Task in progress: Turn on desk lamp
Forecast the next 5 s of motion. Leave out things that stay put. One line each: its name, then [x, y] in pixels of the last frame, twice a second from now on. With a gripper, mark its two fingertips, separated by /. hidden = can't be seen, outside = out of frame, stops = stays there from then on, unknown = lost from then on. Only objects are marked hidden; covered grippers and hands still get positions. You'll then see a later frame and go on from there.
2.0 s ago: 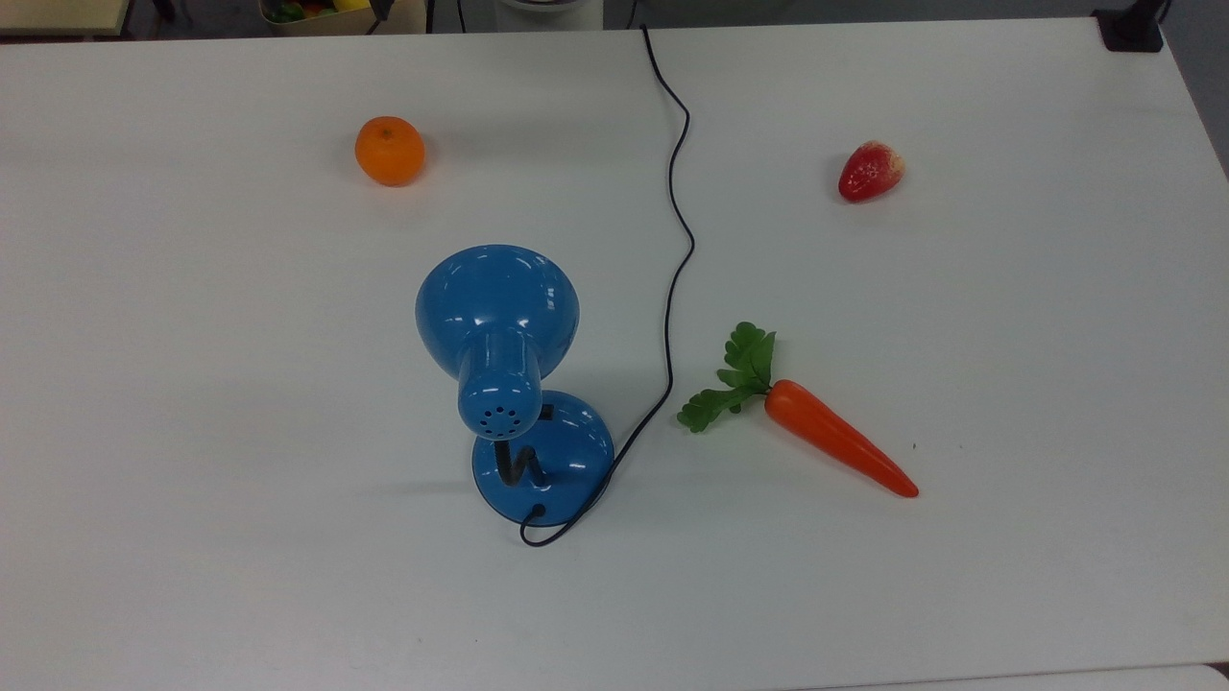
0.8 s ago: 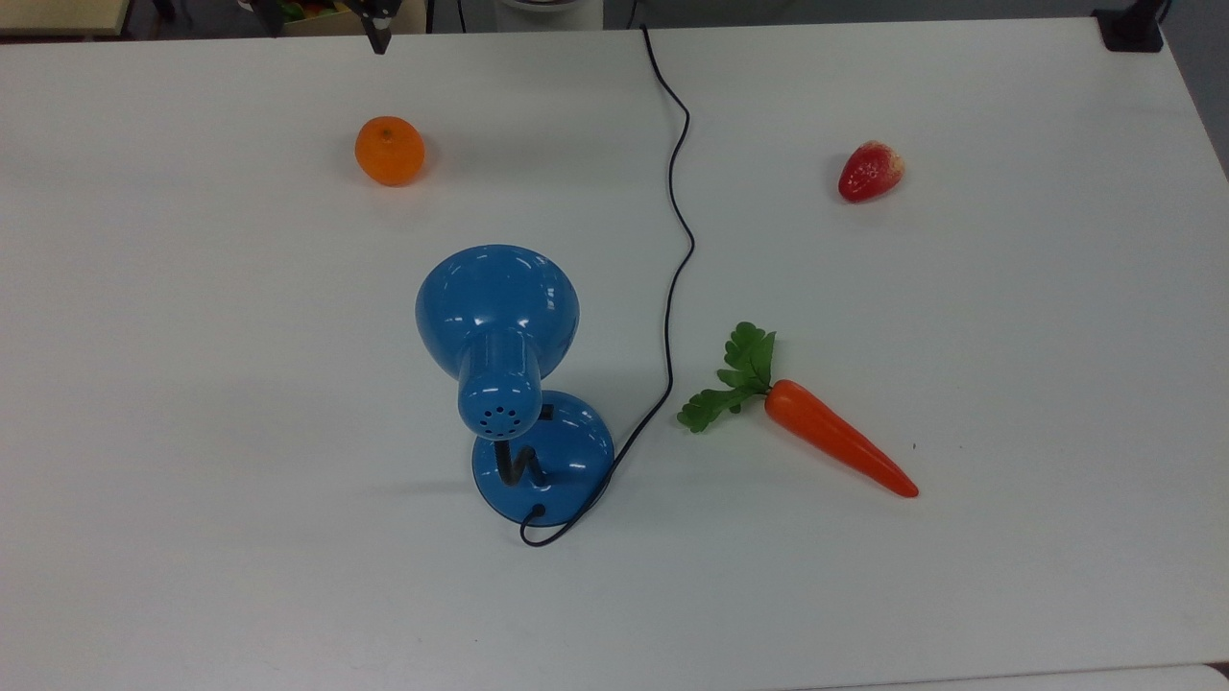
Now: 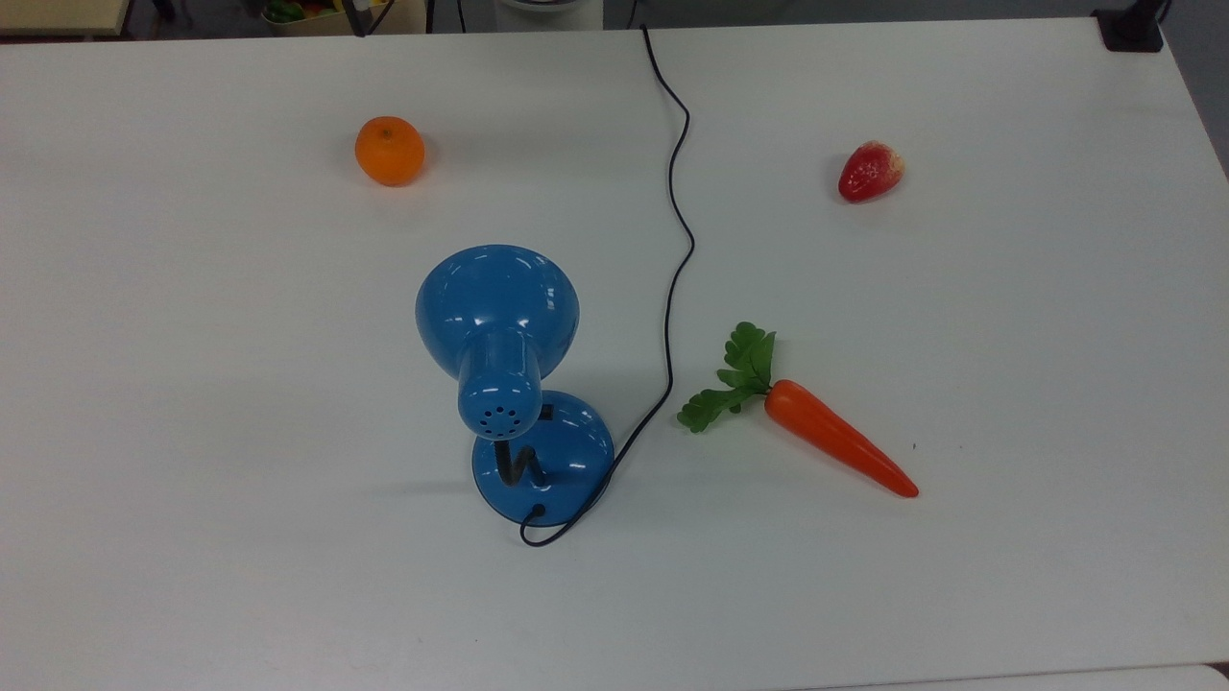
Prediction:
gripper: [266, 22]/[361, 37] outside/[314, 13] [263, 15]/[303, 21] [305, 42]/[314, 43] [409, 156]/[417, 156] [483, 238]/[491, 238] [523, 333]/[530, 333] [542, 390]/[548, 390] [550, 408]/[556, 408] [545, 419]/[552, 419] [544, 423]/[550, 423]

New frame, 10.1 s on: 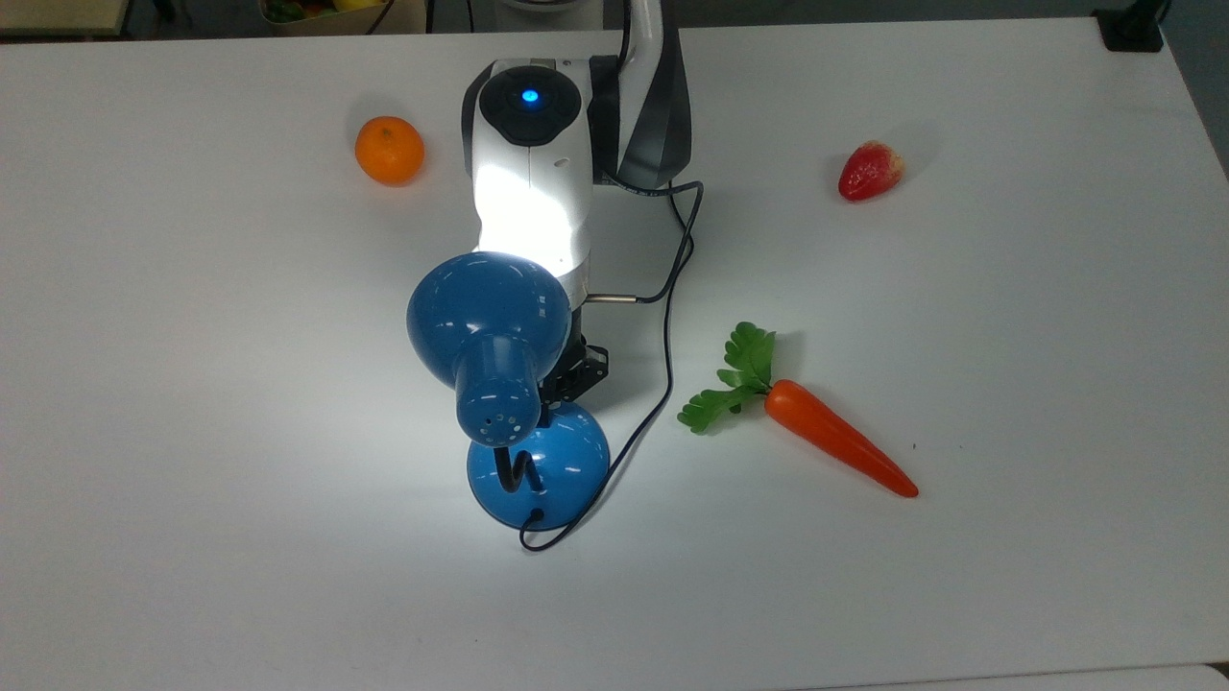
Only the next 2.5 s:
gripper: [547, 419]/[548, 419] [538, 417]/[539, 417] [520, 367]/[523, 367] [497, 288]/[524, 290] [426, 140]/[517, 151] [394, 64]/[485, 77]

